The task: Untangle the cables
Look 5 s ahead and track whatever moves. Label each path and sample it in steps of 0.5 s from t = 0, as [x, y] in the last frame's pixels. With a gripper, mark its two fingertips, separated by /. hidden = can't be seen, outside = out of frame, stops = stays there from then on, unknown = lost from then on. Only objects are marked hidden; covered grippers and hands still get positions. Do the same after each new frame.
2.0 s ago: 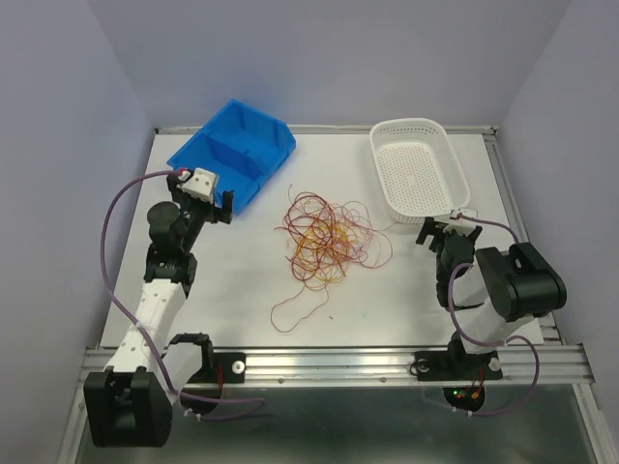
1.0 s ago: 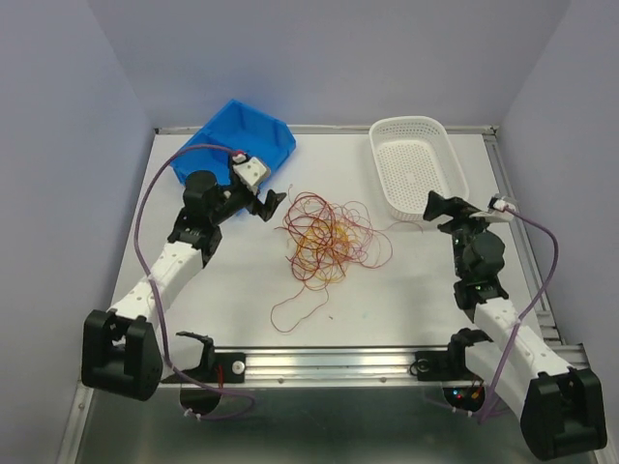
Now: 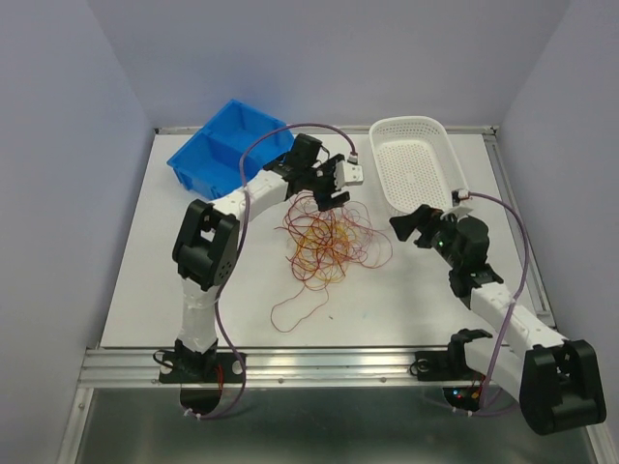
thin red cable: [354, 227] [354, 227] [354, 227] [353, 226] [351, 220] [349, 213] [349, 213] [349, 168] [352, 123] [361, 107] [348, 127]
robot's left gripper: [341, 183]/[344, 206] [341, 195]/[339, 213] [350, 207]/[349, 212] [350, 210]/[350, 210] [349, 183]/[349, 183] [348, 174]/[348, 174] [346, 174]/[346, 174] [308, 141]/[328, 174] [313, 157]/[333, 187] [295, 136]/[321, 161] [288, 110]/[310, 142]
robot's right gripper: [390, 219]/[412, 222] [392, 220]/[415, 222] [392, 220]/[415, 222] [393, 220]/[416, 223] [384, 222]/[405, 224] [349, 212]/[366, 202] [351, 190]/[351, 190] [355, 117]/[355, 117] [375, 62]/[375, 62] [373, 65]/[373, 65] [364, 81]/[364, 81]

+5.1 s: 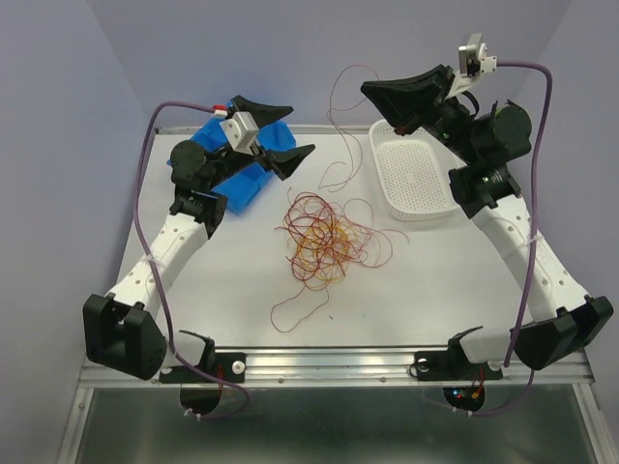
thin red cable: [345, 130] [331, 148] [303, 121] [248, 144] [221, 151] [216, 163] [213, 177] [216, 179] [216, 179] hidden hidden
robot's left gripper: [294, 109]/[314, 143] [325, 117]/[335, 147] [308, 103]/[308, 103] [244, 115]/[244, 115] [200, 136]/[200, 136] [204, 147]/[204, 147] [200, 157]/[200, 157] [195, 160]/[209, 167] [245, 141]/[260, 159] [276, 170]/[288, 189] [280, 178]/[292, 195]
robot's right gripper: [363, 82]/[363, 82] [340, 98]/[340, 98] [338, 139]/[356, 119] [363, 160]/[386, 148] [358, 165]/[383, 155] [358, 170]/[382, 160] [359, 175]/[383, 165] [337, 190]/[359, 185] [333, 206]/[351, 202] [335, 219]/[352, 217] [343, 214]/[343, 214]

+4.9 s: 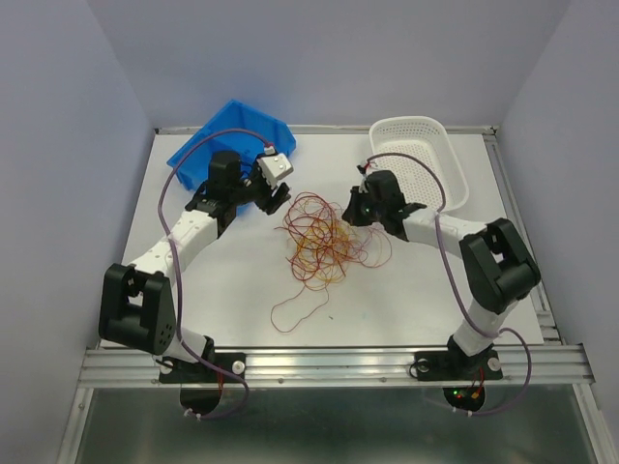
thin orange cable: [346, 236] [349, 218] [353, 205] [343, 168] [351, 130] [374, 119] [393, 125] [404, 145] [407, 164] [416, 171] [416, 171]
thin red cable: [367, 243] [351, 226] [361, 239] [366, 234] stops
robot's left gripper: [279, 179]/[291, 196] [286, 182]/[297, 200] [322, 206]/[325, 229] [328, 228]/[329, 235] [325, 209]/[329, 225] [304, 197]/[313, 215] [299, 196]/[310, 215] [299, 197]/[309, 216] [299, 199]/[309, 218] [302, 199]/[312, 219] [307, 205]/[315, 224]
robot's right gripper: [342, 217]/[342, 217] [345, 176]/[345, 176] [340, 162]/[340, 162] [343, 130]/[343, 130] [361, 63]/[361, 63] [386, 62]/[386, 62] [414, 75]/[414, 75] [430, 98]/[430, 98] [416, 134]/[427, 142] [394, 145]/[415, 153] [353, 211]/[370, 209]

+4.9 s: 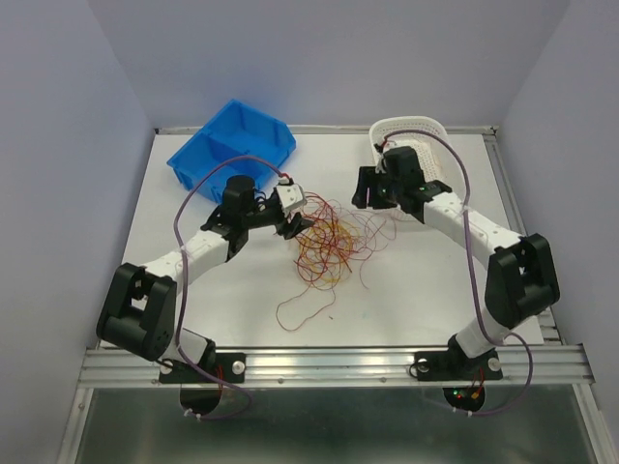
thin red cable: [368, 232] [368, 232] [364, 228] [356, 206] [347, 186] [343, 186] [340, 185] [306, 151] [258, 127] [255, 130] [263, 128]
robot's left gripper: [307, 203]/[315, 222] [307, 206]/[314, 225] [307, 206]/[314, 226] [307, 207]/[313, 226] [284, 166]/[298, 189] [322, 153]/[326, 176] [331, 153]/[331, 153] [277, 67]/[277, 67] outside [221, 13]/[221, 13] [242, 45]/[242, 45]
robot's right gripper: [355, 200]/[372, 199] [360, 222]/[374, 220] [366, 219]/[366, 219] [361, 163]/[361, 163] [352, 133]/[352, 133] [345, 140]/[345, 140] [345, 149]/[354, 141] [345, 163]/[366, 154] [312, 173]/[325, 155] [285, 196]/[286, 172] [279, 197]/[278, 173]

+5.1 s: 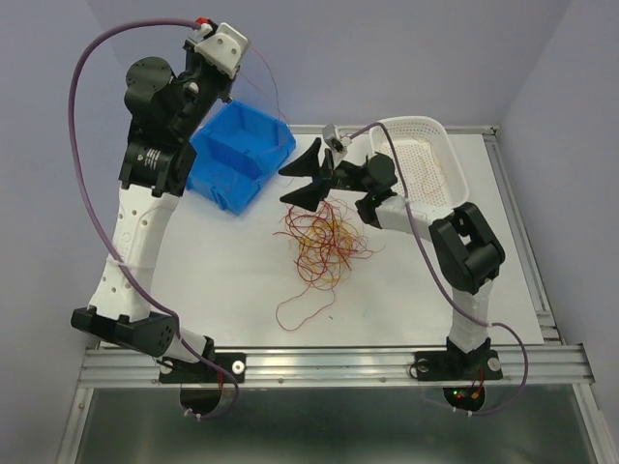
thin red cable: [265, 128] [214, 130] [217, 133] [224, 161] [229, 193] [213, 213] [212, 214] [212, 214] [212, 214] [212, 214] [210, 206]
robot's left gripper: [236, 44]/[236, 44] [186, 45]/[186, 45] [177, 48]/[177, 48] [181, 90]/[181, 90] [191, 142]/[191, 142] [200, 170]/[208, 174] [189, 136]/[205, 146] [203, 199]/[217, 220] [222, 232]/[231, 248] [226, 233]/[231, 241] [231, 237]/[231, 237]
robot's right gripper: [279, 197]/[278, 173] [289, 211]/[287, 187] [300, 221]/[299, 195] [304, 226]/[305, 200] [307, 227]/[307, 200] [307, 226]/[308, 200] [307, 225]/[308, 199] [308, 232]/[312, 208] [311, 236]/[315, 211] [316, 238]/[320, 212] [317, 240]/[321, 213]

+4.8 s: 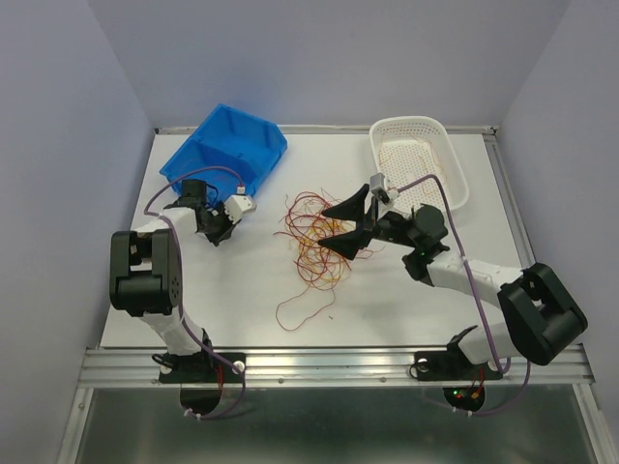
thin red cable: [212, 214] [207, 194] [213, 181] [216, 181] [216, 181] hidden [199, 160] [207, 170] [213, 177] stops
robot's left gripper: [231, 236]/[231, 236] [215, 202]/[215, 202] [203, 163]/[203, 163] [205, 160]/[205, 160] [202, 164]/[202, 164] [200, 162]/[200, 162] [201, 155]/[201, 155] [204, 153]/[204, 153] [209, 162]/[209, 162] [198, 177]/[199, 181] [207, 135]/[214, 151]
robot's right gripper: [317, 239]/[321, 213] [317, 240]/[321, 213] [317, 240]/[320, 214] [317, 240]/[320, 214] [317, 241]/[320, 214] [317, 242]/[320, 215] [318, 242]/[321, 215] [320, 244]/[322, 216] [324, 248]/[326, 220] [313, 238]/[320, 218] [314, 226]/[329, 217]

